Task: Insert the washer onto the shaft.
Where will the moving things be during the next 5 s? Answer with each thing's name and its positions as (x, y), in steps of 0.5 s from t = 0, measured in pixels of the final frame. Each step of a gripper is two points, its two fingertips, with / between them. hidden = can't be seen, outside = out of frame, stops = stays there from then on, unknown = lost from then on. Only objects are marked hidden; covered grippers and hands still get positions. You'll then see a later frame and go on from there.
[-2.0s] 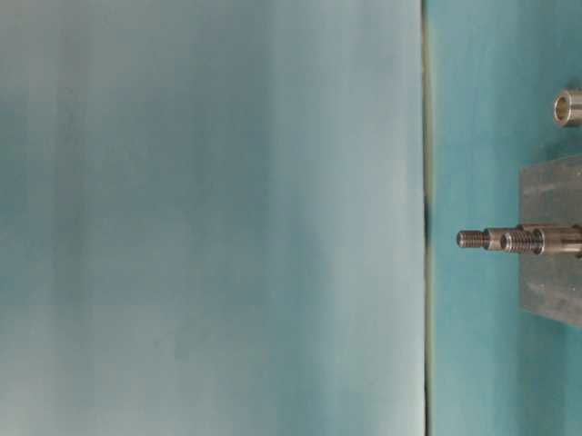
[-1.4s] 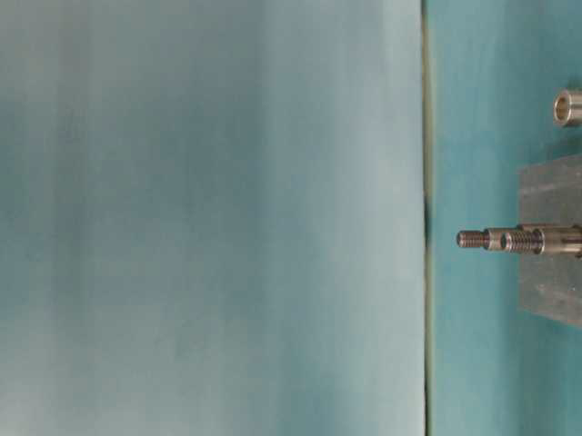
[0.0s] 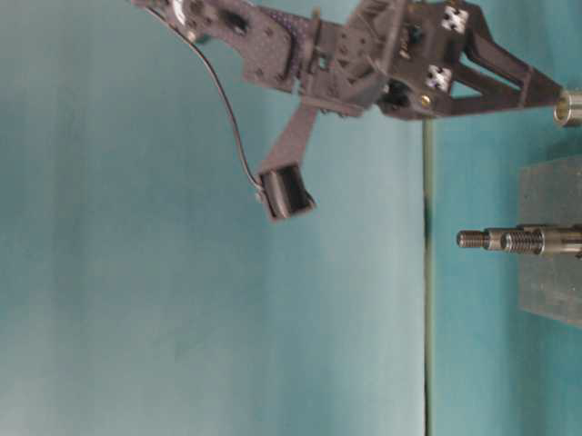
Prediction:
small metal washer: (569, 108) (569, 108) (569, 108) (523, 139) (457, 206) (450, 234) (465, 236) (482, 239) (513, 239) stops
black robot gripper: (561, 94)/(549, 92) (580, 105)/(575, 101) (580, 108)/(580, 106) (538, 138)/(532, 136) (470, 207)/(465, 205) (466, 237)/(460, 234) (482, 239)/(476, 237) (484, 242)/(478, 239) (486, 236)/(477, 232) (479, 192)/(469, 190) (516, 113)/(505, 113)

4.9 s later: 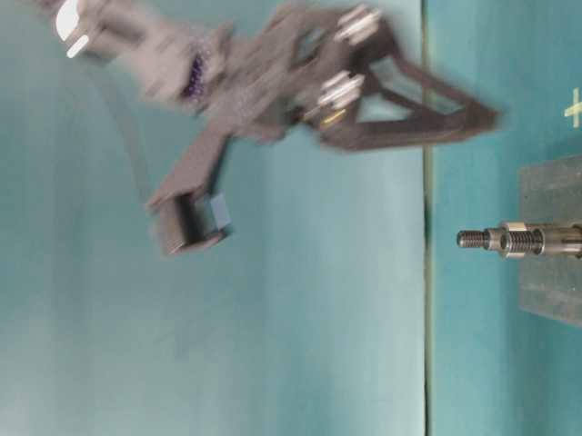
large metal washer: hidden hidden hidden hidden hidden hidden (482, 234) (503, 242) (510, 241) (570, 242) (570, 242)
black robot gripper: (500, 119)/(486, 119) (580, 88)/(580, 88) (580, 88)/(580, 88) (580, 87)/(580, 87) (570, 104)/(569, 104) (515, 181)/(510, 181) (502, 231)/(494, 230) (524, 240)/(515, 238) (527, 237)/(517, 236) (539, 233)/(515, 232) (545, 217)/(520, 217)

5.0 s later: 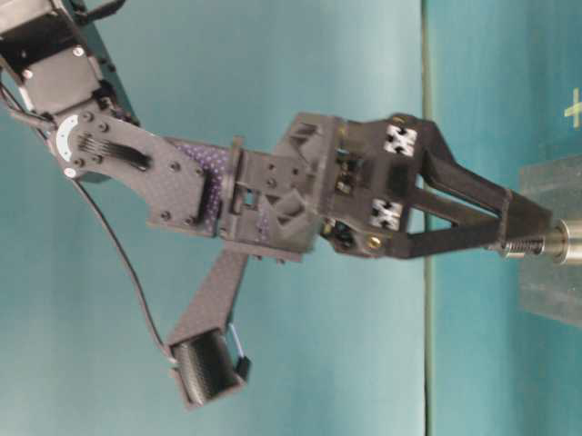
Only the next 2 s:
black robot gripper: (552, 221)/(527, 221) (455, 173)/(437, 172) (358, 126)/(348, 122) (301, 98)/(296, 94) outside

